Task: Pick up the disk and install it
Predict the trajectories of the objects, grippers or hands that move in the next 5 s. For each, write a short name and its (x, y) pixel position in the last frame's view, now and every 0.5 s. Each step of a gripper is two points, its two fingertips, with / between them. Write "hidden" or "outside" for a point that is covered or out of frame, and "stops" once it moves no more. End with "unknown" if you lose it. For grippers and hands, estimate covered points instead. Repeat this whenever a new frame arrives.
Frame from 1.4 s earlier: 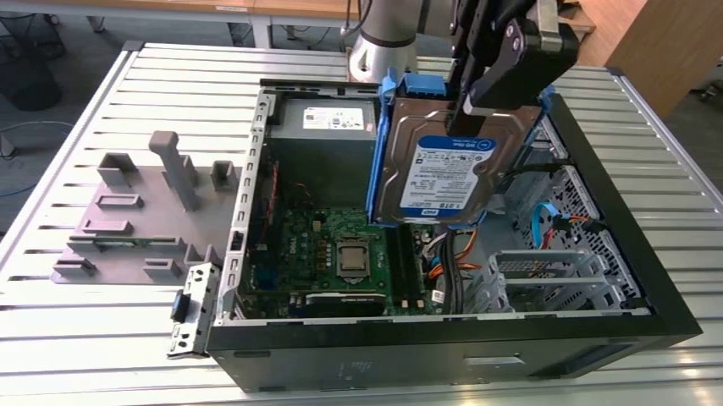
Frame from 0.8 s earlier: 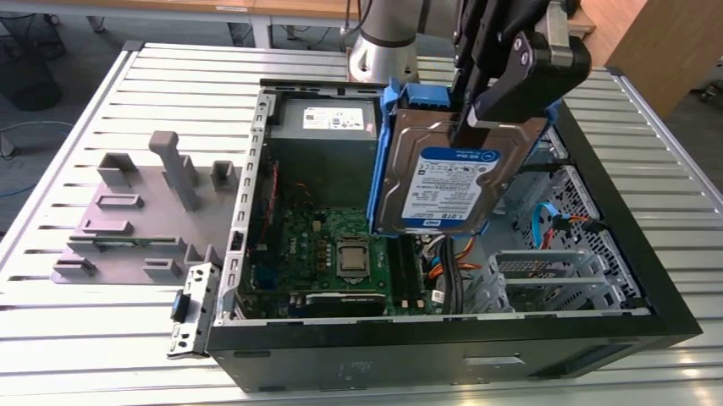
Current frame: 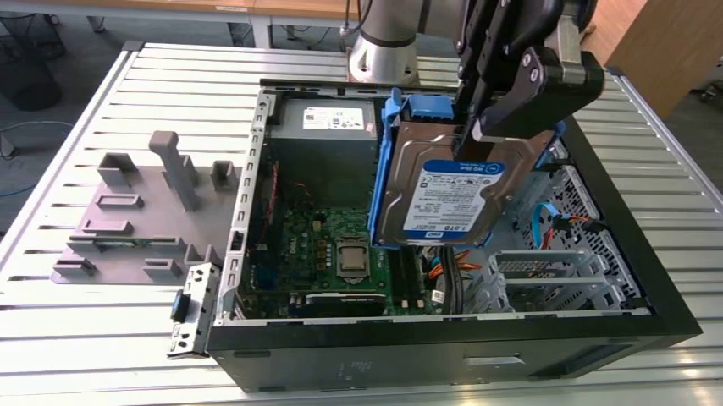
hard drive in blue caddy: (456, 177) (467, 177) (477, 178) (488, 179) (500, 182) (512, 185) (522, 190) (532, 195) (543, 199) (557, 200) (570, 200)
gripper: (444, 140)/(451, 167) (445, 140)/(451, 167) (448, 140)/(455, 167) (479, 140)/(488, 167) (497, 141)/(507, 168) (506, 148)/(516, 175) (516, 154)/(527, 182) (528, 157)/(540, 186) (545, 158)/(558, 186) (562, 158)/(576, 186) (579, 157)/(594, 185)

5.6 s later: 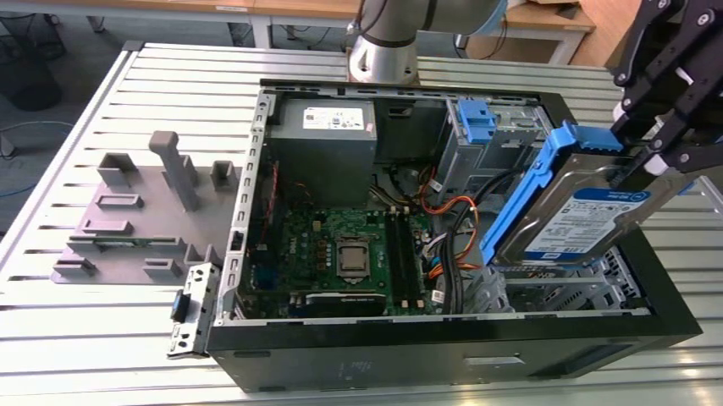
hard drive in blue caddy: (587, 201) (591, 202) (595, 202) (597, 203) (601, 205) (607, 206) (608, 208) stops
gripper: (599, 156)/(615, 184) (604, 156)/(620, 184) (608, 157)/(625, 185) (608, 158)/(625, 186) (616, 159)/(633, 187) (623, 160)/(640, 188) (625, 163)/(642, 190) stops

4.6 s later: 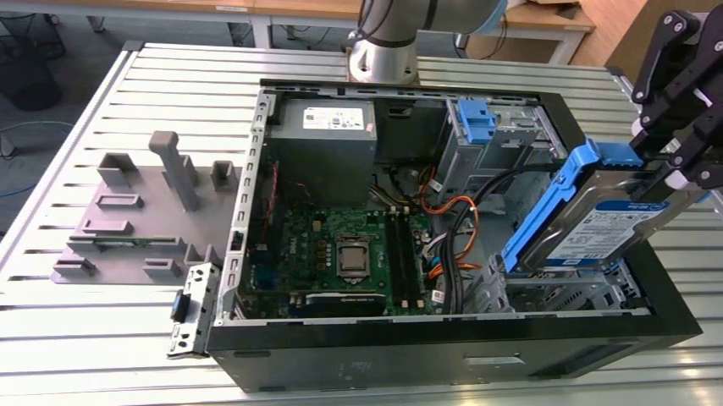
hard drive in blue caddy: (608, 212) (607, 214) (606, 216) (605, 217) (604, 216) (601, 216) (600, 217) (598, 218) (596, 220) (592, 224) (587, 229)
gripper: (624, 166)/(641, 193) (625, 168)/(643, 195) (623, 170)/(641, 198) (622, 172)/(639, 199) (620, 171)/(637, 198) (618, 171)/(635, 198) (617, 171)/(633, 198) (615, 173)/(632, 200) (615, 174)/(631, 201) (611, 179)/(627, 206) (606, 186)/(621, 212)

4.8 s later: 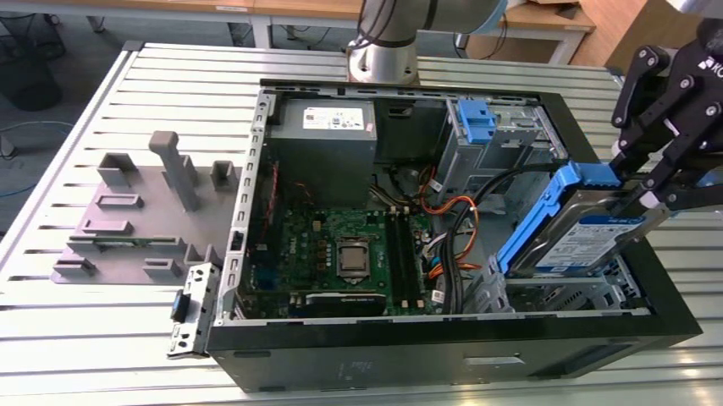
hard drive in blue caddy: (589, 227) (584, 232) (579, 237) (575, 241) (570, 246) (566, 251) (562, 256) (558, 260) (554, 265) (548, 271) (543, 276)
gripper: (608, 183)/(624, 209) (603, 190)/(618, 216) (598, 197)/(612, 223) (593, 204)/(606, 229) (588, 210)/(601, 235) (583, 216)/(596, 241) (579, 223)/(591, 248) (575, 229)/(587, 254) (572, 236)/(583, 261) (569, 241)/(580, 266) (569, 241)/(580, 266)

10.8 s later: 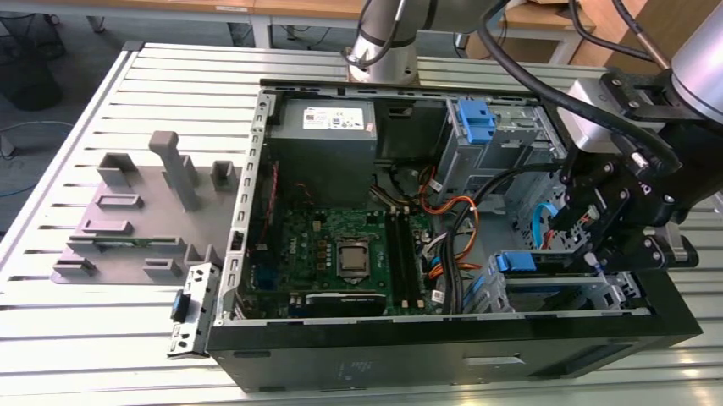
gripper: (565, 227)/(582, 264) (566, 226)/(584, 263) (568, 224)/(585, 261) (568, 222)/(586, 259) (568, 222)/(585, 258) (566, 220)/(583, 256) (566, 219)/(583, 255) (567, 218)/(584, 254) (567, 217)/(584, 253) (566, 214)/(583, 250) (564, 211)/(581, 247)

